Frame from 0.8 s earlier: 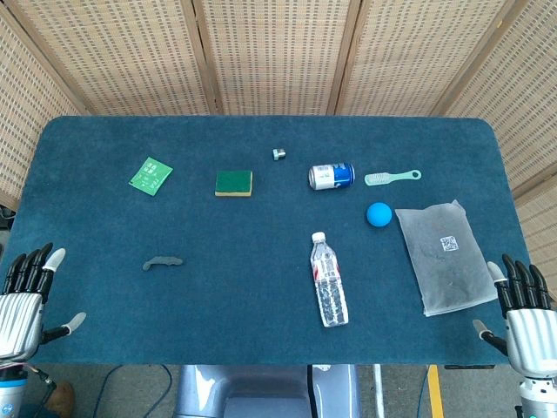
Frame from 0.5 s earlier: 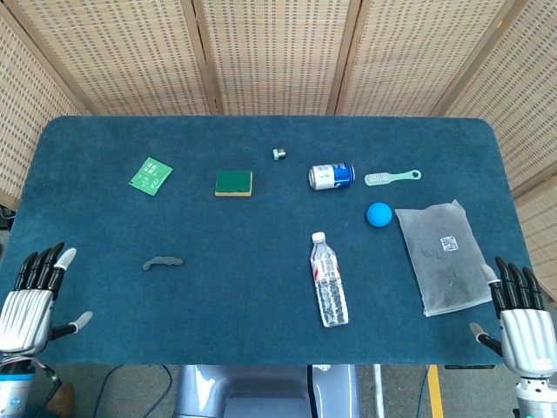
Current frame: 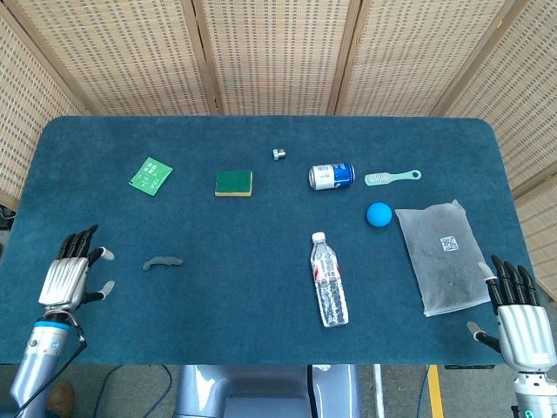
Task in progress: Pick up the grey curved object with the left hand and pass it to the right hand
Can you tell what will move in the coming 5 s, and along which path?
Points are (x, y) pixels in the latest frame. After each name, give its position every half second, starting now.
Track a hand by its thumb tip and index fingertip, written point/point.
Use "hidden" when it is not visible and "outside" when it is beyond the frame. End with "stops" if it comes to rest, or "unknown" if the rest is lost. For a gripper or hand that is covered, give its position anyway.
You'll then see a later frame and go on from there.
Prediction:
grey curved strip: (163, 261) (163, 261) (163, 261) (162, 261) (163, 262) (160, 265) (160, 263) (173, 253) (218, 246) (276, 247) (307, 247)
left robot hand: (112, 283)/(112, 257) (137, 268)/(137, 254) (150, 270)/(150, 258) (150, 268)/(148, 257) (152, 269)/(151, 258) (150, 268)/(149, 260) (149, 265)/(148, 258) (165, 256)/(164, 249) (213, 249)/(212, 241) (269, 249)/(269, 241) (300, 248)/(301, 241)
right robot hand: (469, 324)/(480, 264) (467, 324)/(478, 264) (468, 323)/(480, 263) (468, 323)/(480, 263) (468, 322)/(480, 262) (468, 322)/(480, 262) (466, 321)/(477, 261) (454, 312)/(464, 251) (418, 290)/(418, 239) (368, 272)/(359, 232) (337, 265)/(327, 231)

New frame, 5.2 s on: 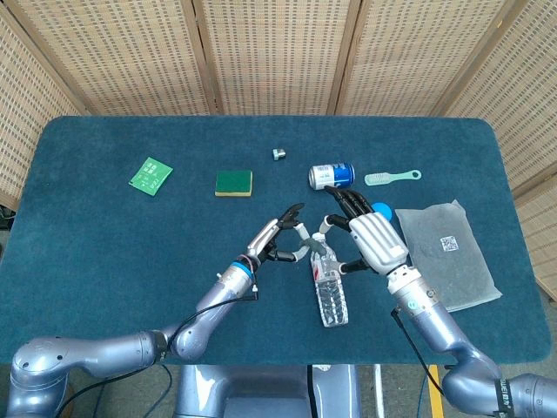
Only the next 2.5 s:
right robot hand: (331, 264)/(321, 233) (327, 260)/(316, 237) (327, 256)/(319, 241) (324, 253)/(319, 243) (327, 250)/(323, 242) (332, 246)/(327, 238)

